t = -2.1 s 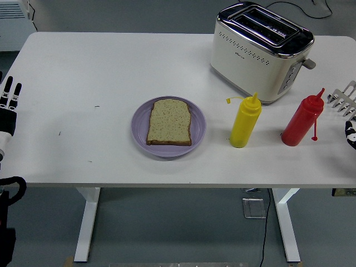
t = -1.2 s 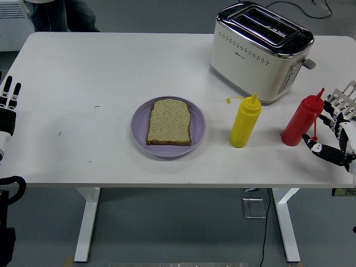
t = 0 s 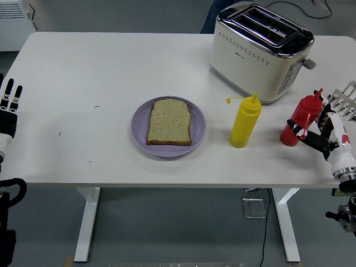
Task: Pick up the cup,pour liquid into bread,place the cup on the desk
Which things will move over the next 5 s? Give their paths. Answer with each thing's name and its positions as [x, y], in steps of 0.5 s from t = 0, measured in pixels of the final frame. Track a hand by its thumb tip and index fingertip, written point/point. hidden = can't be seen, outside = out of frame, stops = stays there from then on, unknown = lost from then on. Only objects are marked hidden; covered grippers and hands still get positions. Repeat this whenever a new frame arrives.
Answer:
red squeeze bottle: [301, 120] [300, 120] [301, 119] [311, 122] [324, 111] [337, 62] [308, 27] [267, 21] [253, 22] [253, 28] [254, 30]
right robot hand: [289, 121]/[315, 91] [285, 113]/[307, 88] [284, 110]/[298, 95] [290, 106]/[302, 105] [306, 92]/[314, 93] [316, 47]/[321, 47] [285, 17]/[290, 14] [248, 9]/[250, 6] [225, 14]/[220, 15] [225, 17]/[219, 16] [225, 19]/[219, 17]

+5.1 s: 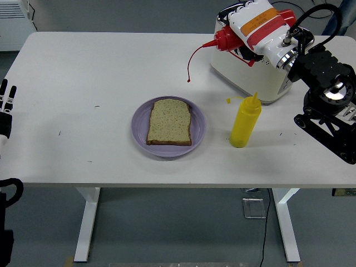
red squeeze bottle: [254, 31] [267, 0] [350, 3] [354, 46] [353, 83] [354, 95] [345, 102] [332, 106] [310, 112] [301, 115] [299, 117]
right robot hand: [225, 19]/[219, 17] [257, 0]/[253, 0] outside [351, 7]/[355, 8] [355, 59]/[354, 68] [350, 64]/[353, 69] [336, 79]/[342, 81] [320, 85]/[326, 87] [295, 94]/[301, 95] [286, 97]/[292, 98] [284, 101]/[290, 98]

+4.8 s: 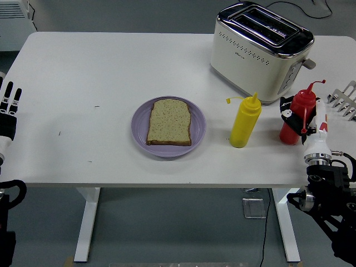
red squeeze bottle: [298, 116] [301, 119] [304, 119] [308, 123] [315, 126] stops
right robot hand: [283, 98]/[289, 98] [285, 106]/[291, 96] [286, 113]/[315, 91] [296, 125]/[328, 101] [318, 139]/[348, 115] [346, 143]/[355, 119] outside outside outside outside outside

